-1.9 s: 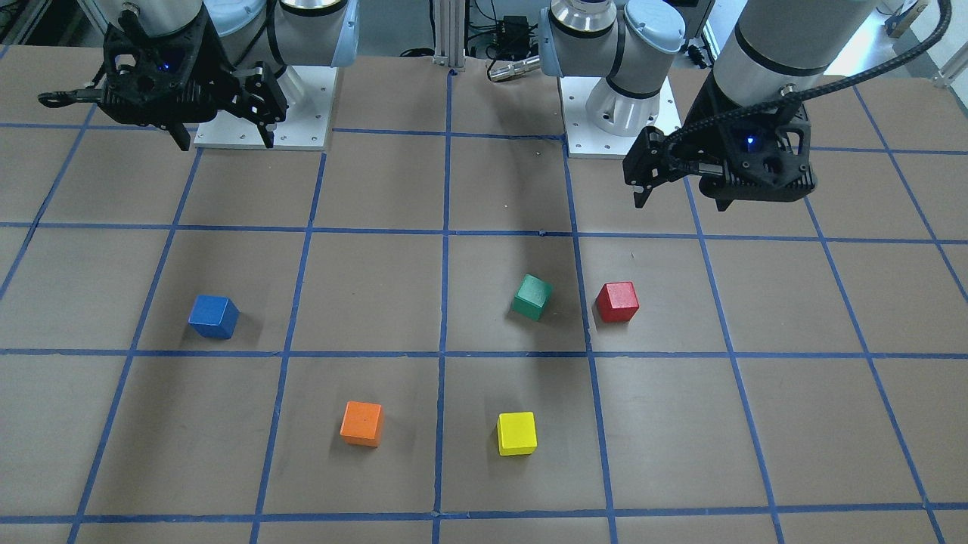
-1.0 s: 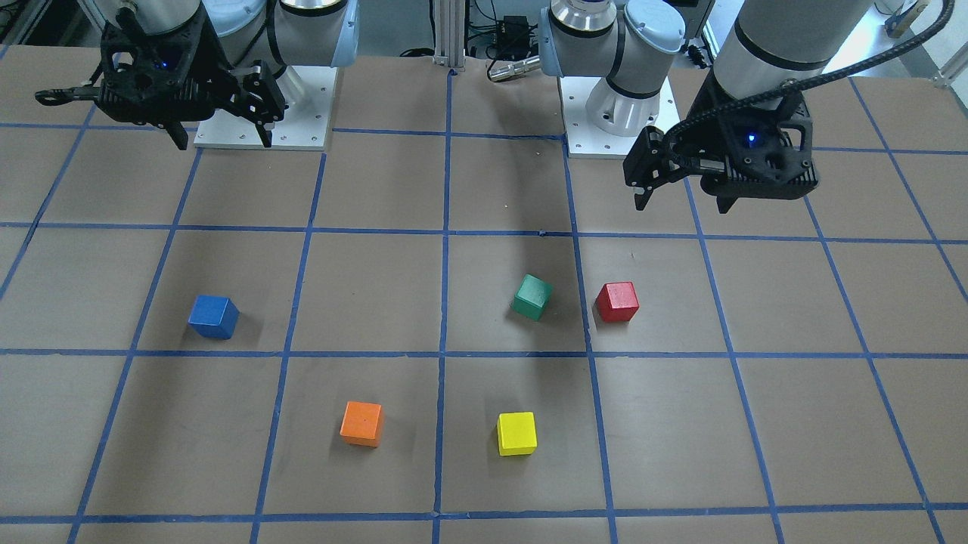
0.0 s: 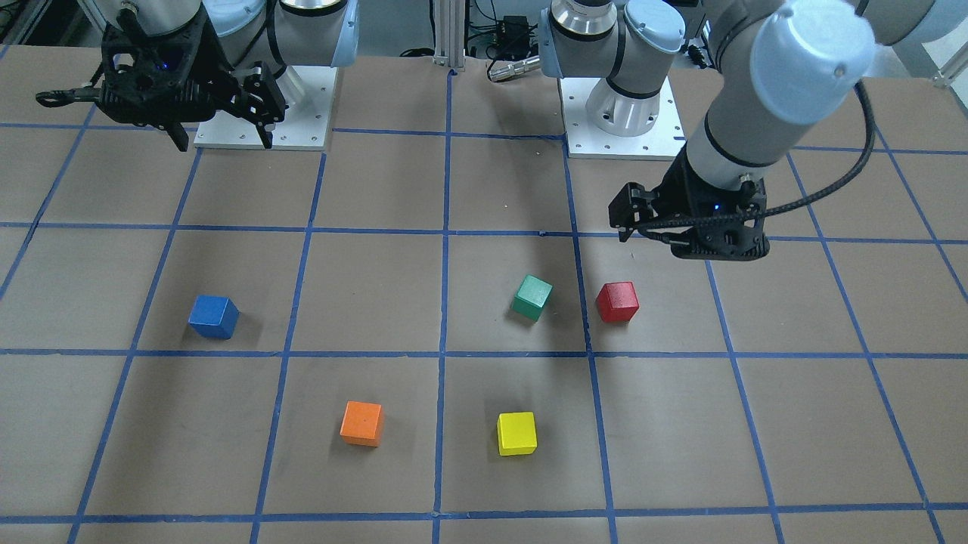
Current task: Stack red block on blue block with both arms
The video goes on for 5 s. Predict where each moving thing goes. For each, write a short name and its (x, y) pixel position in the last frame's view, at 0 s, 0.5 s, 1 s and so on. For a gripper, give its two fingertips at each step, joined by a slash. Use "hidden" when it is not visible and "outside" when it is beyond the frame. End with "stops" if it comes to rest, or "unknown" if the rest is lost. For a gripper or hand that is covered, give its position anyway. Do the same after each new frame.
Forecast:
red block: (617, 302) (617, 303) (617, 303) (617, 304) (618, 305) (613, 306) (548, 319) (482, 331) (463, 338) (448, 344) (436, 349)
robot's left gripper: (691, 238)/(626, 236) (676, 277)/(622, 278) (653, 288)/(605, 288) (643, 296)/(596, 295) (635, 305)/(606, 304) (623, 302)/(594, 300) (564, 309)/(531, 307) (487, 334)/(453, 333) (454, 348)/(421, 348) (455, 350)/(420, 351) (477, 347)/(421, 349)

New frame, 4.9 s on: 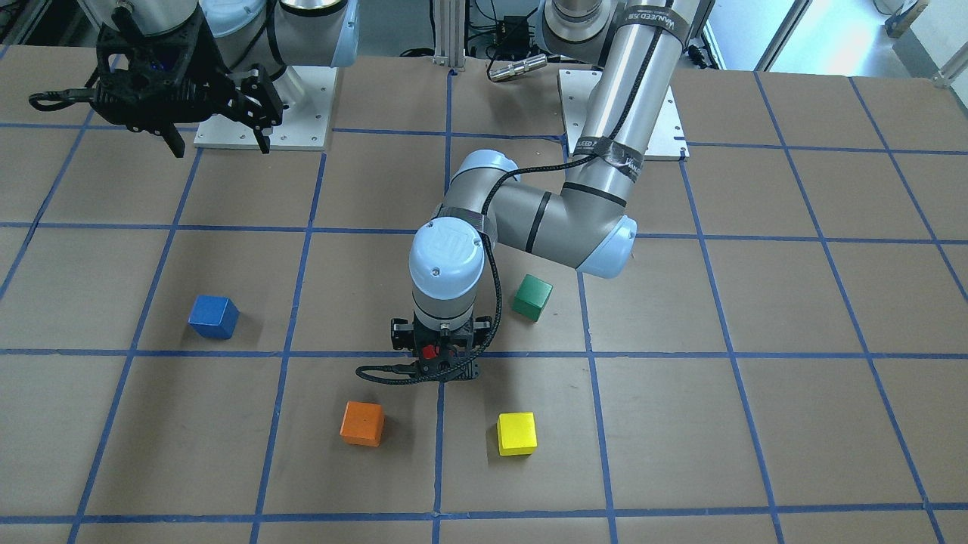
red block: (436, 349) (436, 349) (436, 349) (436, 349) (436, 349) (436, 349) (436, 349) (436, 349) (434, 348) (419, 334) (404, 320)
robot's left gripper: (474, 348)/(419, 349) (536, 319)/(474, 320) (670, 262)/(598, 263) (731, 213)/(656, 213) (730, 197)/(656, 197) stops
robot's right gripper: (264, 150)/(186, 153) (270, 151)/(192, 154) (303, 179)/(230, 185) (358, 245)/(289, 254) (408, 296)/(343, 302) (438, 323)/(378, 327) (454, 337)/(396, 341) (458, 344)/(403, 349) (461, 344)/(410, 348) (451, 344)/(419, 347) (409, 318)/(374, 319)

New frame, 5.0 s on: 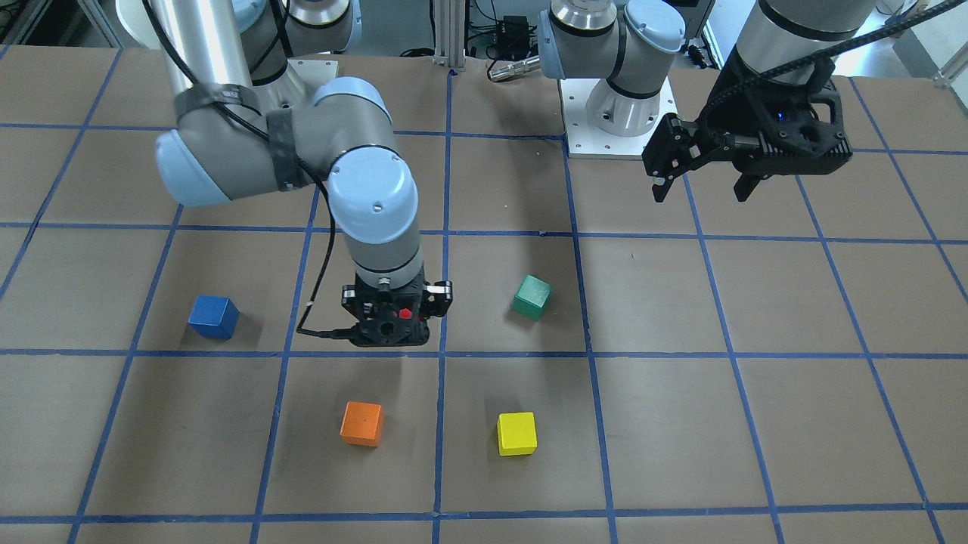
red block: (402, 319) (277, 302) (215, 298) (189, 301) (193, 299) (195, 300) stops
robot's right gripper: (400, 317)/(364, 316) (287, 299)/(248, 297) (222, 290)/(185, 290) (209, 299)/(173, 298) (212, 298)/(177, 297) (215, 299)/(179, 299) (217, 299)/(181, 299) (219, 297)/(183, 297) (230, 292)/(171, 292) (211, 268)/(146, 268) (201, 215)/(126, 212)

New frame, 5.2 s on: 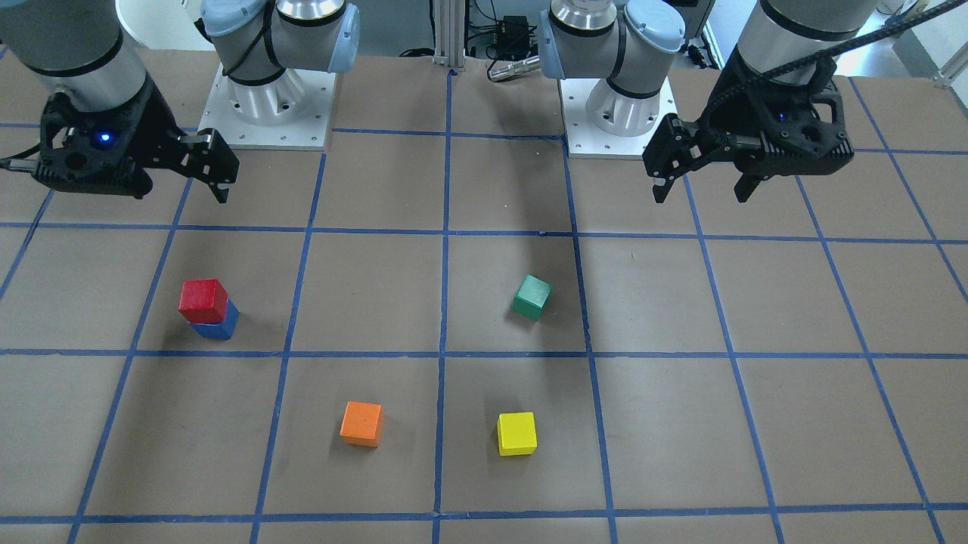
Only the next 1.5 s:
robot's right gripper: (224, 199)/(148, 195) (268, 185)/(193, 179) stops

